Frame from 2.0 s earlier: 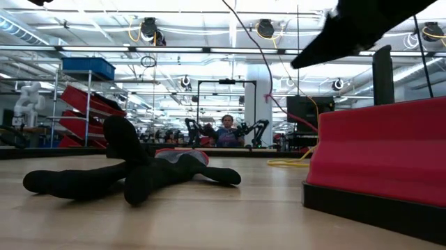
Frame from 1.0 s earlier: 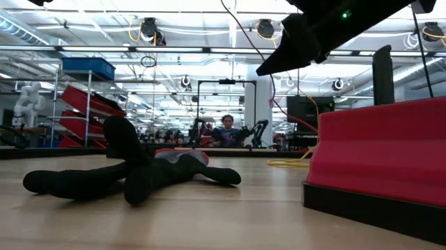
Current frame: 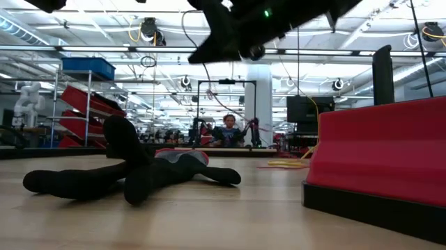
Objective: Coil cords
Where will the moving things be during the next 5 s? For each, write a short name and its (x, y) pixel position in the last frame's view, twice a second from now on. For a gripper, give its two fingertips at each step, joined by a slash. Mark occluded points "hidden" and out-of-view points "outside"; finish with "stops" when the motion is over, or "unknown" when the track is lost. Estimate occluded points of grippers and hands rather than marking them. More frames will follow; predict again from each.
red cord: (222, 106) (240, 89) (259, 73) (267, 89) (276, 104) (282, 118) (268, 136) (265, 137) (265, 144) (265, 151) (264, 151)
black spool: hidden hidden (201, 33) (202, 22) (204, 11) (205, 0) (215, 8) (218, 31) (214, 42) (211, 53) (209, 53)
robot's left gripper: outside (197, 5)/(197, 5) (196, 20)/(196, 20) (195, 25)/(195, 25) (197, 0)/(197, 0) outside outside (213, 19)/(213, 19) (211, 27)/(211, 27) (209, 44)/(209, 44) (205, 41)/(205, 41)
robot's right gripper: (192, 60)/(192, 60) (195, 43)/(195, 43) outside outside (244, 27)/(244, 27) (239, 37)/(239, 37) (208, 49)/(208, 49) (207, 50)/(207, 50) (204, 48)/(205, 48) (204, 44)/(206, 45) (240, 63)/(242, 63)

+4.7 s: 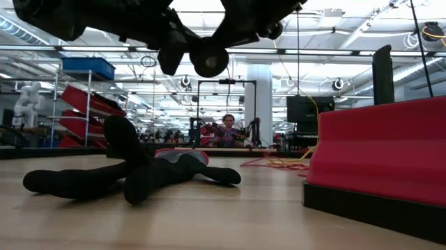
red cord: (265, 154) (263, 150) (262, 146) (262, 146) (262, 145) (258, 138) (261, 111) (276, 66) (314, 53) (336, 50) (315, 59)
black spool: (209, 57) (209, 51) (209, 46) (210, 46) (211, 45) (212, 38) (210, 25) (209, 12) (213, 6) (217, 5) (217, 6)
robot's left gripper: (206, 43)/(206, 43) (204, 34)/(204, 34) (204, 32)/(204, 32) (205, 32)/(205, 32) (206, 31)/(206, 31) (207, 30)/(207, 30) (203, 11)/(203, 11) outside outside outside outside
robot's right gripper: (210, 46)/(212, 47) (251, 92)/(252, 91) (237, 108)/(238, 108) (234, 121)/(237, 121) (235, 124)/(238, 123) (237, 143)/(237, 143) (254, 156)/(254, 156) (312, 145)/(312, 145) (430, 111)/(430, 111) outside outside

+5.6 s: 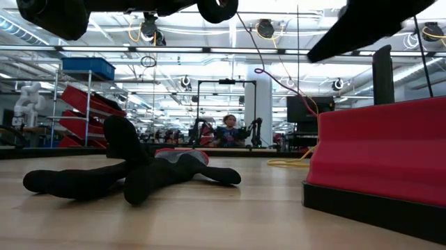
red cord: (272, 76) (269, 78) (267, 80) (268, 81) (272, 81) (276, 78) (276, 76) (276, 76) (275, 81) (273, 86) (272, 90)
black spool: (217, 6) (218, 8) (219, 10) (220, 9) (221, 8) (221, 7) (222, 7) (222, 7) (223, 7) (222, 10) (223, 17)
robot's left gripper: outside outside outside outside outside outside outside outside outside outside (214, 15)/(214, 15)
robot's right gripper: (309, 59)/(308, 60) (276, 101)/(278, 99) (272, 105)/(272, 104) (273, 98)/(274, 97) (288, 109)/(288, 109) (295, 116)/(295, 116) (297, 112)/(297, 109) (305, 103)/(305, 100) (269, 81)/(273, 78) (262, 86)/(267, 83) (261, 95)/(265, 94)

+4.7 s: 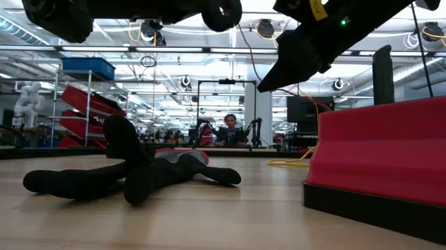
red cord: (273, 88) (271, 91) (271, 93) (275, 89) (283, 80) (286, 71) (280, 74) (277, 84) (274, 91) (274, 95) (273, 99)
black spool: (222, 12) (225, 20) (227, 25) (229, 23) (232, 20) (230, 18) (214, 20) (210, 18) (213, 15) (217, 13) (220, 10)
robot's left gripper: (212, 3)/(212, 3) (216, 20)/(216, 20) (219, 19)/(219, 19) (220, 18)/(220, 18) (225, 3)/(225, 3) (222, 9)/(222, 9) (205, 9)/(205, 9) (204, 10)/(204, 10) (206, 4)/(206, 4) (214, 9)/(214, 9) outside
robot's right gripper: (261, 88)/(266, 86) (262, 98)/(265, 97) (262, 98)/(265, 97) (262, 98)/(265, 97) (262, 98)/(265, 97) (262, 98)/(265, 97) (262, 98)/(265, 97) (262, 98)/(265, 97) (262, 98)/(265, 97) (262, 98)/(265, 97) (238, 71)/(242, 72)

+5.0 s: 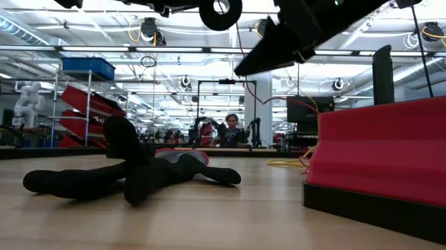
red cord: (273, 99) (273, 102) (273, 106) (274, 108) (275, 109) (277, 106) (279, 104) (280, 103) (280, 108) (286, 103) (292, 100)
black spool: (220, 10) (219, 13) (217, 15) (217, 14) (218, 12) (221, 12) (225, 12) (231, 16) (249, 36) (243, 54) (241, 62)
robot's left gripper: outside (211, 8)/(211, 8) (212, 2)/(212, 2) (212, 1)/(212, 1) (212, 1)/(212, 1) (212, 5)/(212, 5) (212, 4)/(212, 4) (226, 1)/(226, 1) (241, 26)/(241, 26) (238, 45)/(238, 45) (234, 50)/(234, 50)
robot's right gripper: (238, 71)/(242, 72) (244, 73)/(245, 74) (242, 85)/(246, 86) (243, 92)/(243, 92) (244, 91)/(246, 91) (250, 87)/(251, 86) (251, 86)/(252, 86) (245, 75)/(245, 75) (233, 81)/(233, 81) (227, 69)/(227, 69) (244, 51)/(244, 51)

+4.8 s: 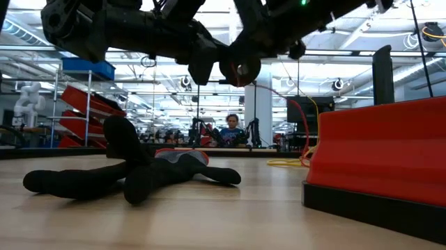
red cord: (290, 101) (295, 100) (300, 98) (305, 97) (307, 92) (309, 86) (310, 87) (312, 87) (305, 93) (287, 108) (268, 123)
black spool: (240, 65) (243, 58) (246, 50) (249, 43) (247, 30) (244, 17) (243, 18) (243, 20) (243, 24) (245, 35) (246, 45)
robot's left gripper: (235, 51)/(235, 51) (235, 37)/(235, 37) (239, 32)/(239, 32) (241, 26)/(241, 26) (239, 11)/(239, 11) (235, 6)/(235, 6) (233, 7)/(233, 7) (234, 9)/(234, 9) (234, 9)/(234, 9) (236, 14)/(236, 14) (239, 35)/(239, 35)
robot's right gripper: (226, 57)/(226, 57) (269, 56)/(269, 56) (271, 63)/(271, 63) (267, 74)/(267, 74) (268, 80)/(269, 80) (277, 79)/(278, 78) (289, 80)/(290, 79) (292, 76)/(293, 76) (291, 83)/(291, 83) (237, 101)/(237, 101) (227, 74)/(227, 74)

